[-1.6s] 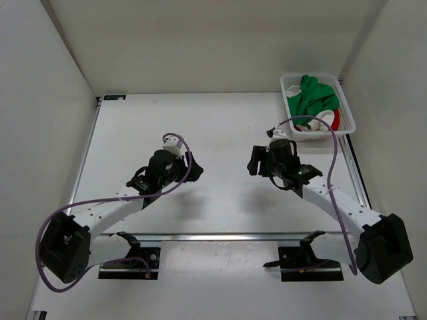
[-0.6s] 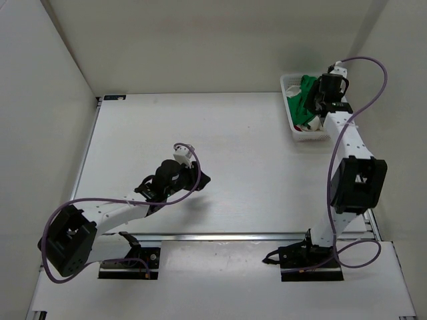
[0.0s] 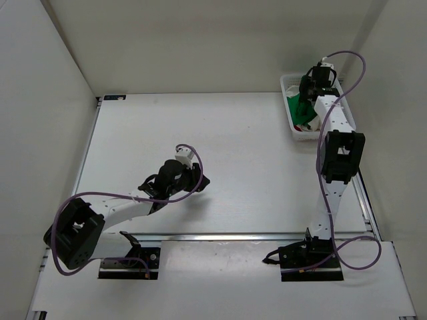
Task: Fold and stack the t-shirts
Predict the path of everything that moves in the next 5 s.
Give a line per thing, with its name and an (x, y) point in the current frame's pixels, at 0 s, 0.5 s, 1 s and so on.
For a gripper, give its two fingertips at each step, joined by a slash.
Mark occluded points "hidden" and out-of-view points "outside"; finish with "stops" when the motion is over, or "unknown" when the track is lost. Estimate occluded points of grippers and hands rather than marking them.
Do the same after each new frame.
green t-shirt: (311, 102) (280, 123) (250, 144) (227, 168) (236, 186) stops
robot's left gripper: (203, 179)/(209, 181) (201, 176)/(207, 176) (188, 162)/(194, 162) (167, 157)/(173, 155) (178, 172)/(186, 170) (174, 190)/(185, 188) (170, 191)/(182, 190) (171, 192)/(182, 191) (173, 192)/(182, 191) (171, 194)/(181, 192) (175, 197)/(182, 196)
robot's right gripper: (305, 99)/(315, 102) (307, 95)/(309, 96) (278, 29)/(281, 29) (271, 124)/(273, 125) (266, 132)/(269, 133) (249, 178)/(260, 176) (261, 176)/(272, 176) (266, 176)/(274, 177) (261, 174)/(268, 175) (264, 176)/(266, 176) (266, 175)/(267, 176)

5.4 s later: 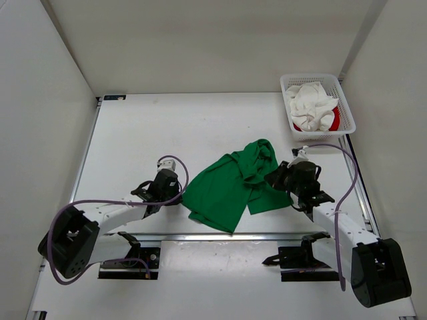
green t-shirt: (236, 186) (228, 168) (198, 135) (207, 138) (208, 119) (208, 111) (207, 125) (206, 139) (206, 147) (206, 146) (206, 144)
robot's left gripper: (181, 196)/(181, 196) (170, 121)/(170, 121) (121, 93)/(121, 93) (147, 92)/(147, 92) (111, 42)/(111, 42) (137, 155)/(137, 155) (134, 174)/(134, 174) (130, 172)/(130, 172) (129, 165)/(129, 165) (125, 160)/(128, 157) (154, 169)/(157, 168)
robot's right gripper: (265, 176)/(266, 176) (280, 123)/(282, 123) (288, 84)/(290, 84) (260, 69)/(262, 69) (292, 16)/(295, 16) (266, 176)/(267, 177) (265, 195)/(266, 196) (267, 166)/(268, 167) (263, 143)/(264, 144) (258, 129)/(261, 130) (269, 155)/(272, 156)

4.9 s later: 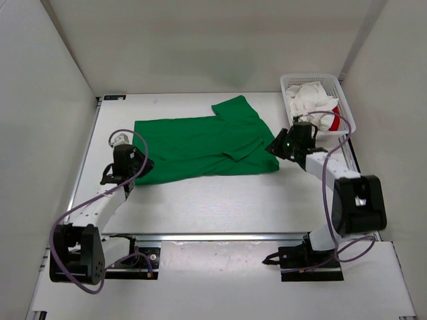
green t-shirt: (206, 144) (206, 144) (207, 145) (214, 151) (218, 153) (218, 153) (218, 153) (218, 153) (217, 156) (217, 169) (217, 171)
robot's left gripper: (149, 164)/(152, 162) (161, 171)/(163, 169) (158, 172)/(160, 171) (155, 182)/(157, 180) (179, 177)/(182, 176) (185, 179)/(188, 178) (183, 180)/(185, 179) (185, 177)/(187, 176) (187, 176)/(188, 176) (184, 195)/(186, 195) (166, 131)/(169, 130)
robot's right gripper: (266, 148)/(269, 150) (275, 163)/(280, 167) (278, 170)/(279, 171) (286, 184)/(291, 188) (255, 174)/(259, 176) (246, 172)/(251, 174) (243, 164)/(245, 165) (239, 147)/(244, 148) (242, 180)/(243, 180) (245, 199)/(247, 199) (244, 180)/(246, 180)

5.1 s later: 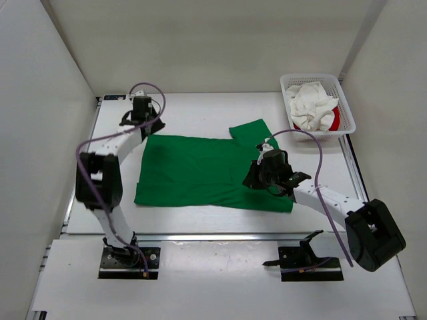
robot's left gripper: (160, 127)/(162, 125) (147, 135)/(152, 132) (148, 136)/(152, 134) (149, 135)/(149, 135) (149, 136)/(149, 136) (150, 133)/(150, 133) (152, 133)/(152, 133) (153, 133)/(153, 133) (153, 133)/(153, 133) (152, 134)/(152, 134) (149, 139)/(149, 139)
robot's right gripper: (243, 182)/(245, 182) (241, 189)/(242, 189) (242, 186)/(245, 186) (243, 169)/(246, 169) (255, 139)/(259, 140) (260, 123)/(264, 123) (260, 112)/(266, 113) (260, 118)/(266, 119) (260, 119)/(262, 119) (265, 126)/(266, 126) (268, 152)/(270, 152)

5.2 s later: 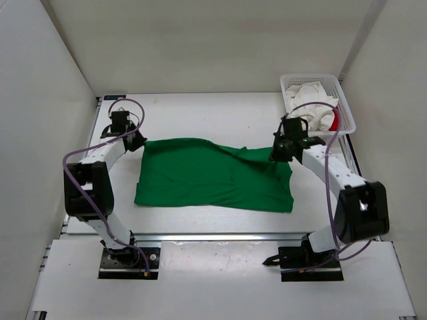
green t-shirt: (215, 176) (214, 181) (214, 184) (214, 184) (214, 184) (214, 184) (214, 184) (214, 184) (214, 184) (211, 180) (199, 162)
robot's left gripper: (144, 143)/(144, 143) (134, 153)/(134, 153) (132, 165)/(136, 162) (175, 166)/(178, 165) (185, 172)/(187, 171) (186, 171)/(189, 171) (191, 161)/(194, 160) (186, 163)/(188, 162) (172, 168)/(174, 166) (199, 168)/(202, 167) (191, 176)/(195, 175)
robot's right gripper: (270, 158)/(272, 158) (277, 180)/(279, 180) (276, 194)/(282, 196) (254, 175)/(260, 175) (245, 174)/(249, 175) (239, 189)/(241, 190) (246, 181)/(249, 182) (279, 172)/(281, 173) (279, 167)/(283, 169) (252, 178)/(253, 178) (224, 114)/(226, 114)

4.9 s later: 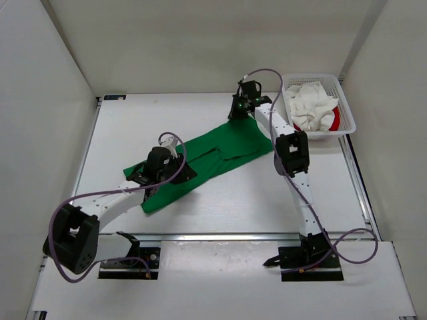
green t-shirt: (199, 162) (199, 162) (199, 162) (198, 157) (198, 153) (203, 151) (218, 157) (225, 158) (225, 155) (226, 152) (226, 150)
robot's left gripper: (192, 175)/(196, 174) (187, 179)/(190, 178) (190, 179)/(194, 179) (193, 178)/(196, 177) (176, 169)/(180, 168) (174, 169)/(178, 168) (188, 185)/(193, 185) (192, 211)/(199, 211) (198, 214)/(199, 215) (193, 216)/(193, 216) (198, 159)/(198, 159)
robot's right gripper: (227, 118)/(229, 118) (230, 144)/(232, 144) (257, 164)/(258, 164) (244, 122)/(246, 122) (212, 185)/(219, 185) (193, 185)/(194, 185) (246, 185)/(252, 187) (254, 208)/(261, 210) (254, 215)/(255, 216) (254, 220)/(255, 221) (256, 161)/(258, 162)

